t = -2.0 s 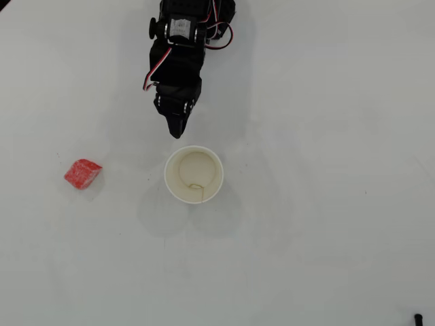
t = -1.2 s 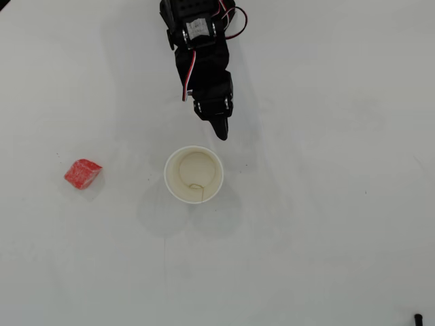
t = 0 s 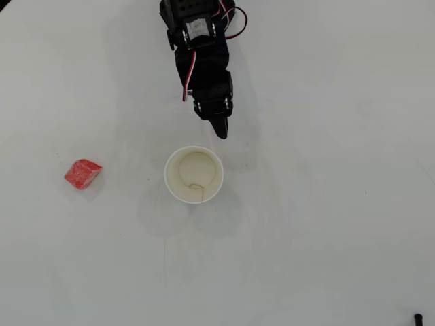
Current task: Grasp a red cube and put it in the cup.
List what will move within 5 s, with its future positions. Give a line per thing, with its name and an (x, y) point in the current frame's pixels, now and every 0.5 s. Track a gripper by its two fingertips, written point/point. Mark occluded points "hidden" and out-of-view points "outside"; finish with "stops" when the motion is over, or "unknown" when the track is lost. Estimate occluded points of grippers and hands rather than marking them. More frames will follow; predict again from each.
black robot gripper: (223, 137)/(224, 138) (183, 138)/(185, 139) (149, 137)/(151, 138) (130, 147)/(133, 150) (135, 155)/(139, 158) (141, 155)/(147, 157) (120, 156)/(130, 163) (93, 158)/(107, 172) (69, 164)/(92, 187) (60, 169)/(92, 198) (69, 181)/(103, 208)

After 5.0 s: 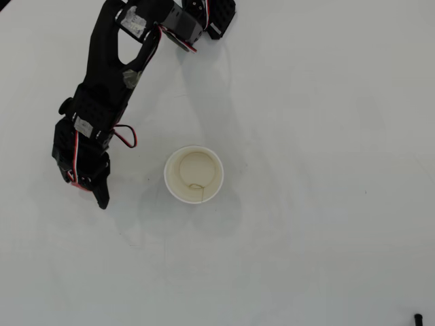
red cube: (86, 175) (97, 178) (99, 179) (99, 179) (95, 178) (90, 177) (85, 183) (78, 199) (71, 216) (122, 217) (149, 211)
black robot gripper: (69, 181)/(103, 208) (79, 177)/(112, 201) (59, 179)/(93, 206) (75, 169)/(110, 196) (75, 169)/(105, 193) (76, 170)/(100, 189) (74, 176)/(94, 194) (68, 193)/(88, 211) (62, 209)/(82, 228) (111, 212)/(133, 229) (137, 206)/(160, 222)

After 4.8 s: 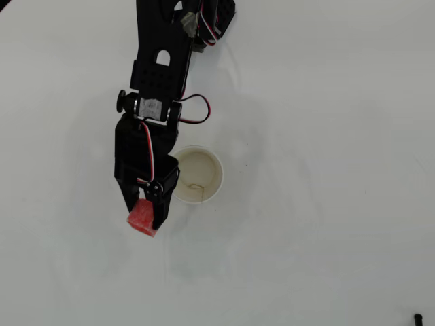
red cube: (143, 217) (157, 201) (168, 193) (180, 185) (189, 178) (182, 175) (178, 172) (177, 170) (177, 168) (180, 168) (182, 168)
black robot gripper: (133, 213)/(155, 229) (145, 196)/(167, 213) (155, 189)/(180, 204) (166, 181)/(192, 195) (175, 175)/(203, 188) (168, 171)/(195, 186) (164, 168)/(191, 183) (164, 166)/(190, 181) (164, 164)/(190, 179) (166, 164)/(193, 179) (168, 164)/(195, 179)

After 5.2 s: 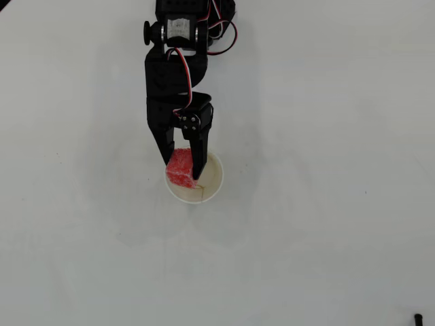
red cube: (182, 168) (193, 170) stops
black robot gripper: (169, 164)/(196, 179) (173, 172)/(203, 179) (173, 170)/(209, 179) (162, 169)/(196, 179) (152, 161)/(167, 168) (156, 153)/(161, 159) (169, 147)/(172, 150) (182, 140)/(183, 141) (188, 138)/(188, 140) (199, 138)/(200, 139) (206, 138)/(206, 139)

